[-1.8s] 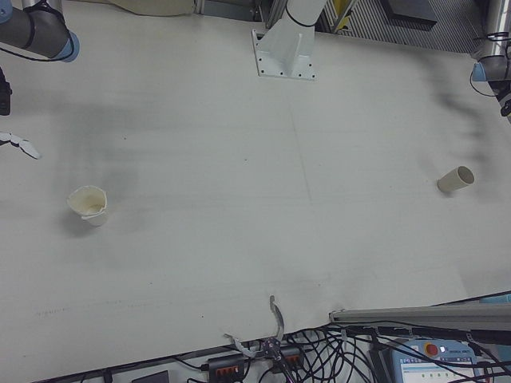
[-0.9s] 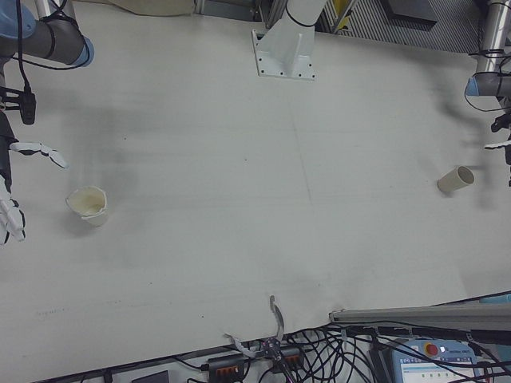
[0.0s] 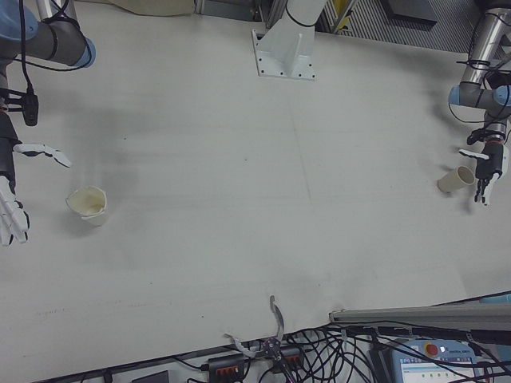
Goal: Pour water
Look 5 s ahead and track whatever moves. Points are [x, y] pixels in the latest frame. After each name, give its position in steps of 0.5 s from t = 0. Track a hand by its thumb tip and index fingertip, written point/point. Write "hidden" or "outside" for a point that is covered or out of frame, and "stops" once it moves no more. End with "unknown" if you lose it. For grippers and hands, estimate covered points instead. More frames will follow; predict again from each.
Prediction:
left robot hand: [71, 166]/[25, 240] [70, 168]/[22, 241] [67, 168]/[17, 239] [63, 168]/[10, 234] [57, 167]/[5, 231] [51, 167]/[1, 227] [56, 178]/[18, 235] [63, 191]/[40, 246] [75, 190]/[57, 243] [87, 188]/[73, 240] [99, 188]/[97, 234]
right robot hand: [459, 151]/[486, 204] [450, 160]/[478, 209] [446, 164]/[471, 203] [444, 165]/[465, 190] [446, 168]/[465, 186] [448, 171]/[467, 187] [449, 169]/[469, 184] [449, 165]/[469, 181] stops

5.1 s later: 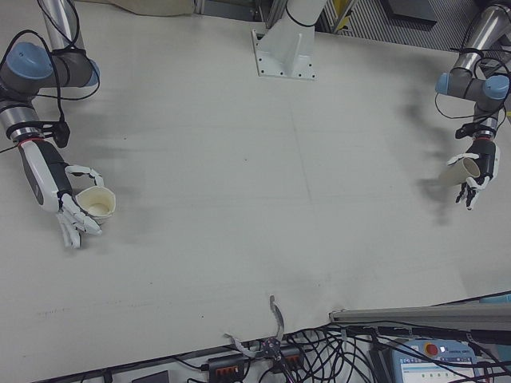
crumpled white paper cup: [96, 204] [106, 196] [116, 188] [163, 173] [231, 153] [298, 134] [314, 142] [320, 146] [310, 142] [209, 135] [102, 150]
tall beige cup: [459, 172] [455, 170] [452, 168] [423, 163] [381, 158] [340, 153] [336, 152] [333, 151] [334, 150] [366, 163] [401, 175]
left robot hand: [101, 188]/[101, 233] [111, 181]/[117, 224] [120, 175]/[133, 215] [173, 155]/[193, 184] [250, 127]/[277, 139] [324, 100]/[359, 97] [333, 117]/[359, 122] [339, 125]/[360, 136] [337, 118]/[363, 129] [222, 117]/[247, 146] [105, 135]/[124, 177]
right robot hand: [447, 164]/[467, 180] [444, 161]/[463, 178] [440, 159]/[460, 176] [411, 154]/[428, 172] [368, 148]/[380, 168] [326, 143]/[334, 164] [324, 141]/[329, 163] [323, 139]/[325, 161] [323, 139]/[327, 160] [356, 152]/[365, 173] [391, 165]/[406, 185]

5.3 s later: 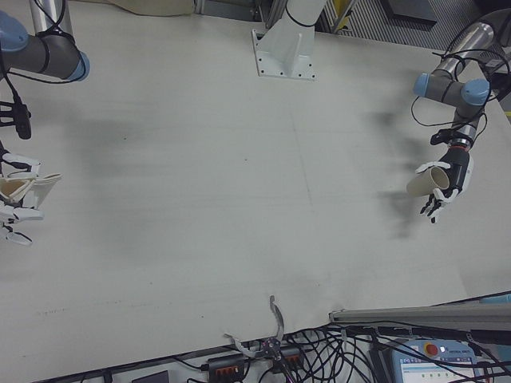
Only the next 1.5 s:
crumpled white paper cup: [30, 191] [20, 211] [13, 230] [28, 245]
tall beige cup: [427, 181] [435, 186] [441, 191] [441, 192]
left robot hand: [36, 176]/[43, 215] [26, 195]/[30, 226] [21, 211]/[19, 238] [48, 195]/[15, 260]
right robot hand: [416, 172]/[434, 191] [423, 177]/[441, 196] [429, 182]/[446, 200] [427, 181]/[446, 201]

